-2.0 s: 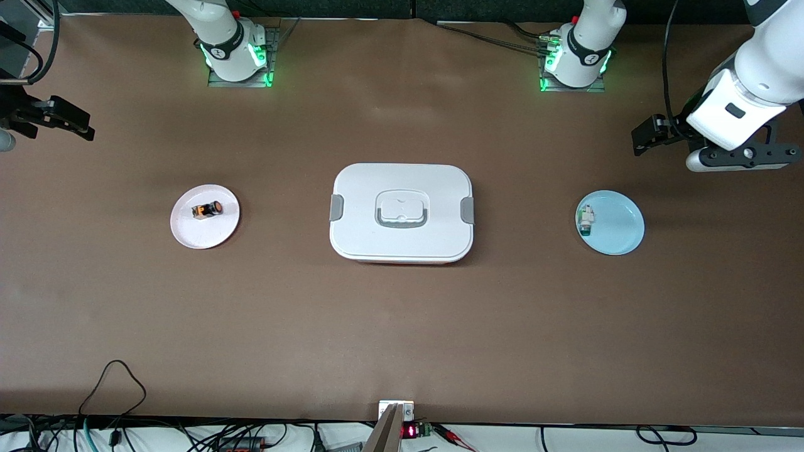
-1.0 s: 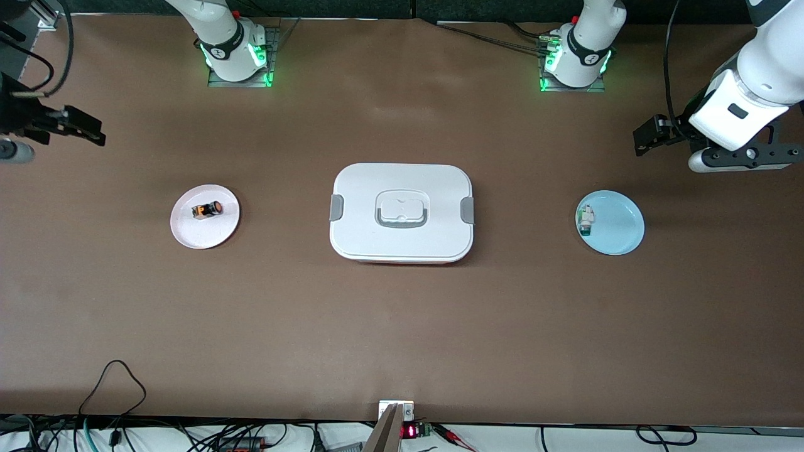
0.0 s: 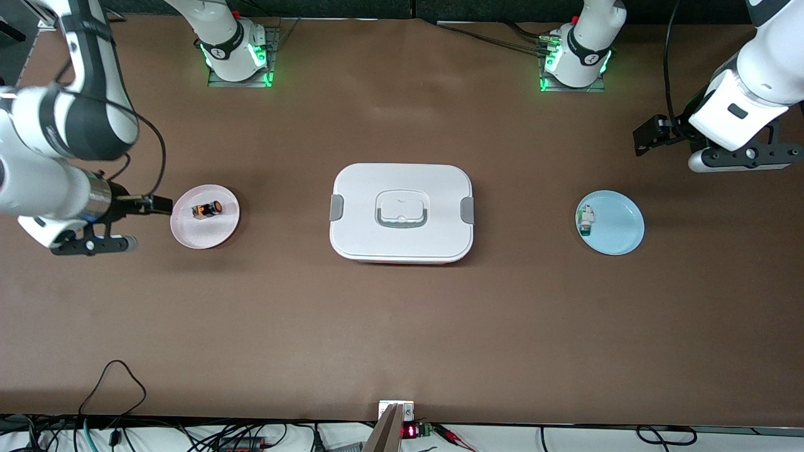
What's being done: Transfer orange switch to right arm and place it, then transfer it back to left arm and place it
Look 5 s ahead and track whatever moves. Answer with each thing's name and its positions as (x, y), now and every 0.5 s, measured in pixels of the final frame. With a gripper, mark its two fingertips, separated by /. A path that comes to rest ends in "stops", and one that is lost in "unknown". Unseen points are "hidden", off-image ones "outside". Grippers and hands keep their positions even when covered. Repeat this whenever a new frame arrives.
orange and black switch: (207, 210) (207, 210) (207, 210) (207, 210) (207, 210) (207, 210) (207, 210) (207, 210) (205, 210) (196, 216) (190, 220)
robot's right gripper: (126, 213)/(168, 211) (153, 218)/(189, 216) (171, 211)/(205, 203) (175, 210)/(207, 201) (186, 211)/(216, 204) (190, 212)/(220, 204) (191, 212)/(220, 204) (196, 211)/(218, 205) (194, 215)/(215, 207) (177, 221)/(201, 210) (180, 228)/(208, 211)

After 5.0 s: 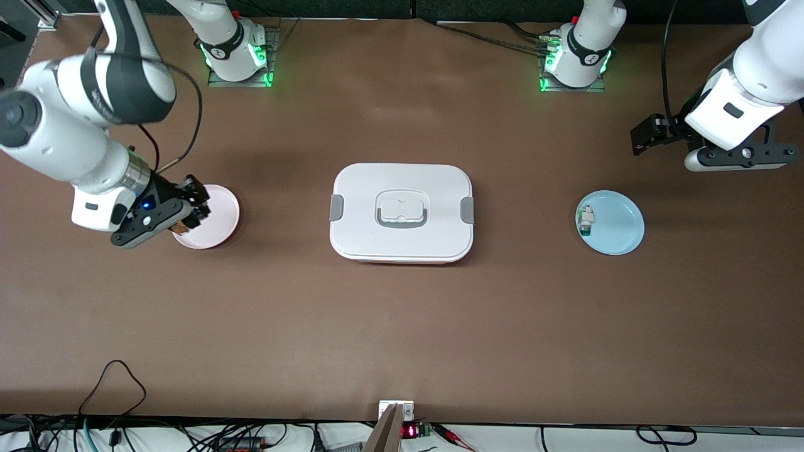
orange and black switch: (187, 221) (231, 210) (282, 202) (322, 196) (356, 190) (391, 185) (419, 180) (432, 177) stops
robot's left gripper: (635, 151)/(686, 148) (635, 150)/(686, 148) (579, 135)/(617, 141) (520, 140)/(537, 144) (484, 193)/(491, 186) (442, 181)/(448, 182) (430, 181)/(434, 185) (419, 181)/(423, 184) (426, 190)/(428, 192) stops
robot's right gripper: (177, 228)/(206, 211) (221, 224)/(248, 199) (278, 220)/(296, 188) (324, 216)/(332, 179) (363, 215)/(368, 177) (408, 197)/(411, 157) (429, 200)/(432, 160) (440, 200)/(444, 160) stops

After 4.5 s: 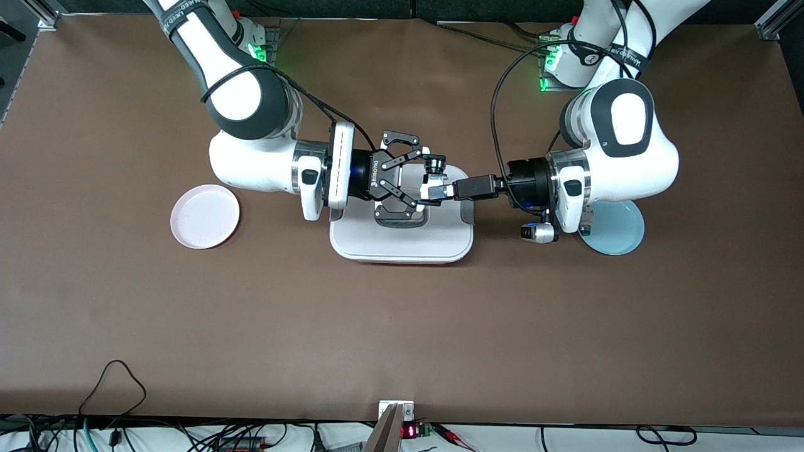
orange and black switch: (435, 180) (437, 180) (439, 180) (461, 174) (526, 188) (585, 213) (615, 229) stops
robot's left gripper: (428, 195)/(429, 196) (428, 195)/(429, 196) (427, 195)/(428, 196) (449, 181)/(453, 186) (517, 189)/(521, 200) (584, 207)/(586, 220) (614, 223)/(612, 236) (620, 225)/(619, 236) (610, 223)/(610, 234) (611, 220)/(610, 231) (615, 212)/(614, 241)
robot's right gripper: (440, 201)/(444, 162) (439, 202)/(444, 161) (431, 212)/(437, 160) (401, 233)/(410, 182) (339, 253)/(352, 207) (284, 260)/(301, 219) (271, 247)/(296, 219) (253, 220)/(288, 205) (185, 189)/(231, 178) (91, 191)/(142, 193) (21, 180)/(72, 191)

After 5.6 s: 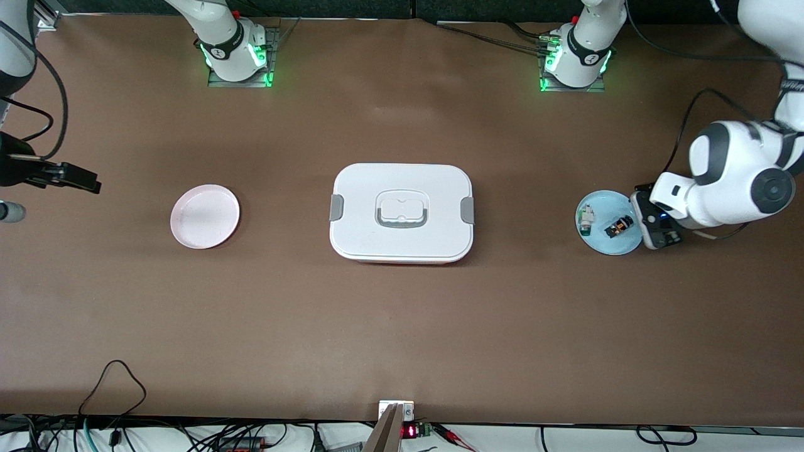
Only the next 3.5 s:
robot's left gripper: (632, 202)/(644, 235) (644, 188)/(681, 208) (679, 168)/(725, 172) (672, 146)/(723, 149) (650, 145)/(700, 148) (660, 146)/(711, 149) (684, 144)/(739, 152) (670, 148)/(722, 152)
robot's right gripper: (48, 183)/(96, 188) (59, 171)/(107, 175) (49, 167)/(98, 170) (44, 166)/(94, 169) (46, 161)/(95, 164) (47, 158)/(97, 162) stops

